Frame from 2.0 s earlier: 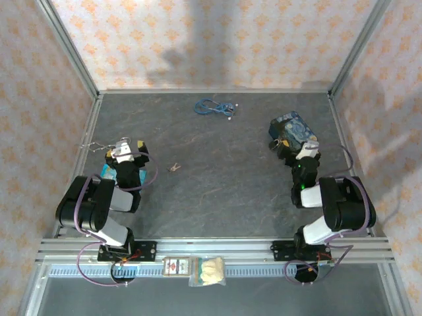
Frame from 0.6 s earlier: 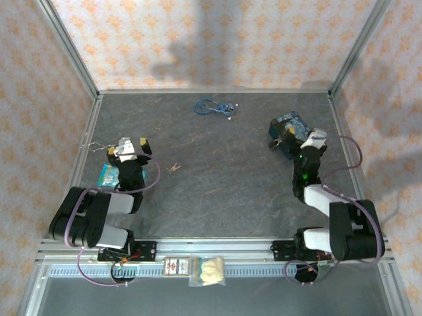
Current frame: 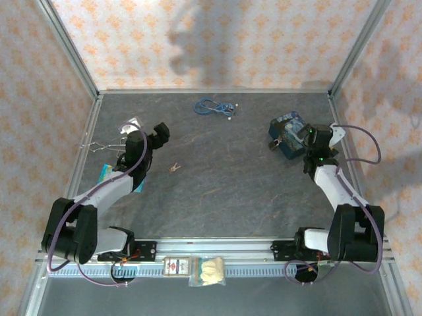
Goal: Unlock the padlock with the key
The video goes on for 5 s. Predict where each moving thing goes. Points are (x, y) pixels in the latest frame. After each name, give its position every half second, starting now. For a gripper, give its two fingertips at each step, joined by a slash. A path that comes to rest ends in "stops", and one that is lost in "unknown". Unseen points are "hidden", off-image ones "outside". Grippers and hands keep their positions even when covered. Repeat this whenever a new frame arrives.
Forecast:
blue Starry Night tin box: (293, 135) (293, 135) (285, 136) (261, 137) (239, 136) (221, 134) stops
small dark padlock: (274, 144) (274, 144) (268, 146) (250, 153) (235, 153) (221, 153) stops
robot's left gripper: (142, 134)/(161, 124) (158, 145)/(176, 136) (158, 146)/(175, 137) (155, 144)/(172, 134) (151, 146)/(168, 136) (152, 160)/(167, 153) (165, 165)/(174, 162) (170, 166)/(172, 166) (193, 174)/(193, 174) (187, 166)/(198, 164) (160, 158)/(169, 153)
robot's right gripper: (310, 130)/(328, 147) (306, 134)/(320, 150) (295, 137)/(307, 147) (272, 139)/(282, 143) (237, 135)/(246, 135) (234, 134)/(249, 134) (235, 149)/(248, 152) (231, 150)/(243, 153) (233, 149)/(244, 152) (230, 153)/(240, 155) (198, 178)/(207, 177)

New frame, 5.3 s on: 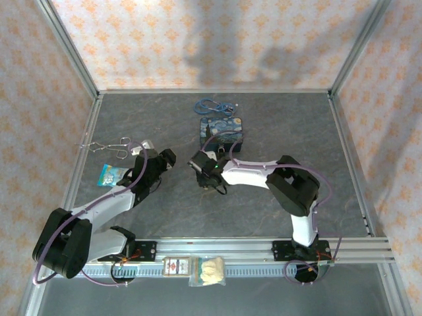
bunch of small metal keys: (206, 187) (206, 181) (207, 174) (207, 168) hidden hidden (223, 189) hidden hidden hidden hidden
robot's left gripper: (162, 158)/(171, 152) (163, 159)/(171, 153) (171, 159)/(177, 153) (186, 159)/(193, 156) (190, 160)/(195, 154) (185, 161)/(192, 155) (185, 159)/(193, 154) (183, 159)/(191, 153) (181, 158)/(190, 153) stops
robot's right gripper: (203, 179)/(211, 178) (209, 180)/(212, 180) (213, 177)/(213, 177) (206, 160)/(206, 160) (199, 162)/(199, 162) (209, 173)/(209, 173) (224, 180)/(233, 183) (218, 185)/(228, 185) (220, 187)/(227, 185) (218, 190)/(227, 188) (225, 188)/(226, 188)

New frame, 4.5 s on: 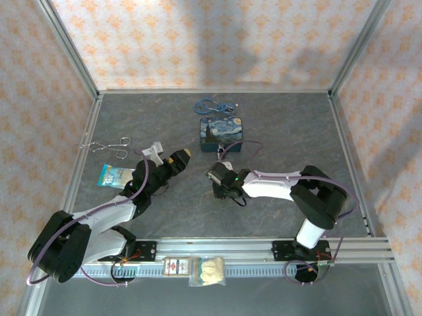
bunch of small metal keys: hidden hidden (212, 174) (214, 165) (213, 158) (211, 157) (210, 156) (213, 158) (215, 160) stops
robot's left gripper: (180, 157)/(188, 151) (179, 156)/(188, 151) (181, 158)/(189, 152) (193, 166)/(199, 160) (199, 165)/(202, 160) (204, 163)/(206, 159) (207, 161)/(207, 161) (209, 151)/(209, 151) (214, 156)/(214, 156) stops
robot's right gripper: (218, 190)/(227, 188) (224, 188)/(226, 188) (221, 182)/(221, 182) (218, 164)/(218, 164) (216, 156)/(216, 156) (214, 157)/(214, 157) (212, 157)/(217, 160) (221, 150)/(229, 150) (216, 158)/(220, 156) (215, 162)/(218, 160) (215, 163)/(216, 162)

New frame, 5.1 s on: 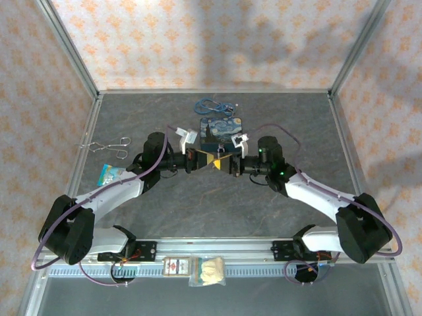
bunch of small metal keys: (214, 162) (215, 156) (215, 151) (215, 149) stops
robot's left gripper: (213, 157)/(213, 157) (202, 146)/(211, 147) (194, 148)/(200, 140) (203, 146)/(208, 137) (206, 142)/(209, 133) (207, 140)/(209, 134) (209, 143)/(212, 137) (211, 142)/(212, 140) (212, 143)/(212, 143) (209, 138)/(209, 138) (211, 134)/(211, 134)
robot's right gripper: (215, 163)/(216, 162) (217, 162)/(217, 162) (220, 153)/(220, 153) (222, 147)/(222, 147) (217, 149)/(217, 149) (216, 151)/(216, 150) (219, 148)/(219, 148) (217, 149)/(217, 149) (216, 150)/(216, 150) (222, 139)/(235, 132) (216, 138)/(223, 135)

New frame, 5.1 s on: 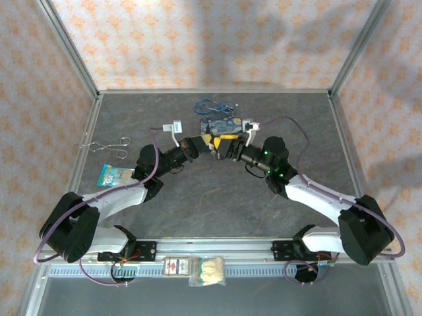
blue Starry Night tin box: (221, 134) (221, 134) (221, 134) (221, 134) (221, 134) (221, 134) (221, 134) (221, 134) (220, 134) (216, 135) (212, 136)
bunch of small metal keys: (212, 148) (210, 148) (210, 148) (210, 149) (211, 149) (230, 151) (246, 152) (246, 152) (245, 153) (238, 159) (231, 166)
robot's left gripper: (210, 136)/(210, 136) (207, 136)/(207, 136) (209, 136)/(209, 136) (209, 135)/(209, 135) (194, 135)/(199, 133) (209, 155)/(218, 152) (215, 156)/(224, 153) (218, 153)/(225, 151) (223, 151)/(225, 150) (217, 160)/(218, 159) (218, 157)/(218, 156)
robot's right gripper: (215, 140)/(220, 137) (213, 147)/(214, 145) (212, 147)/(212, 146) (212, 146)/(212, 146) (214, 148)/(214, 148) (244, 150)/(244, 150) (249, 153)/(249, 153) (249, 153)/(249, 153) (249, 153)/(249, 153) (247, 164)/(247, 164) (235, 173)/(235, 173)

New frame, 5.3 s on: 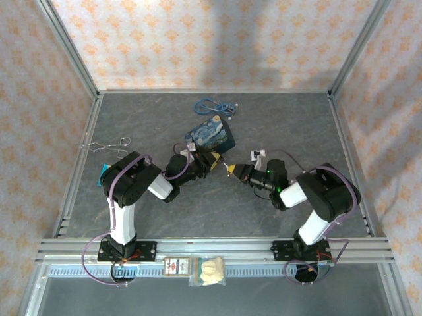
bunch of small metal keys: (228, 169) (226, 168) (226, 168) (226, 169) (226, 169) (226, 169) (224, 168) (223, 165) (221, 163) stops
robot's right gripper: (230, 168)/(230, 168) (227, 166)/(227, 166) (228, 166)/(228, 166) (230, 166)/(230, 166) (228, 170)/(228, 170) (227, 168)/(227, 168) (227, 167)/(227, 167) (224, 164)/(224, 164) (223, 162)/(223, 162) stops

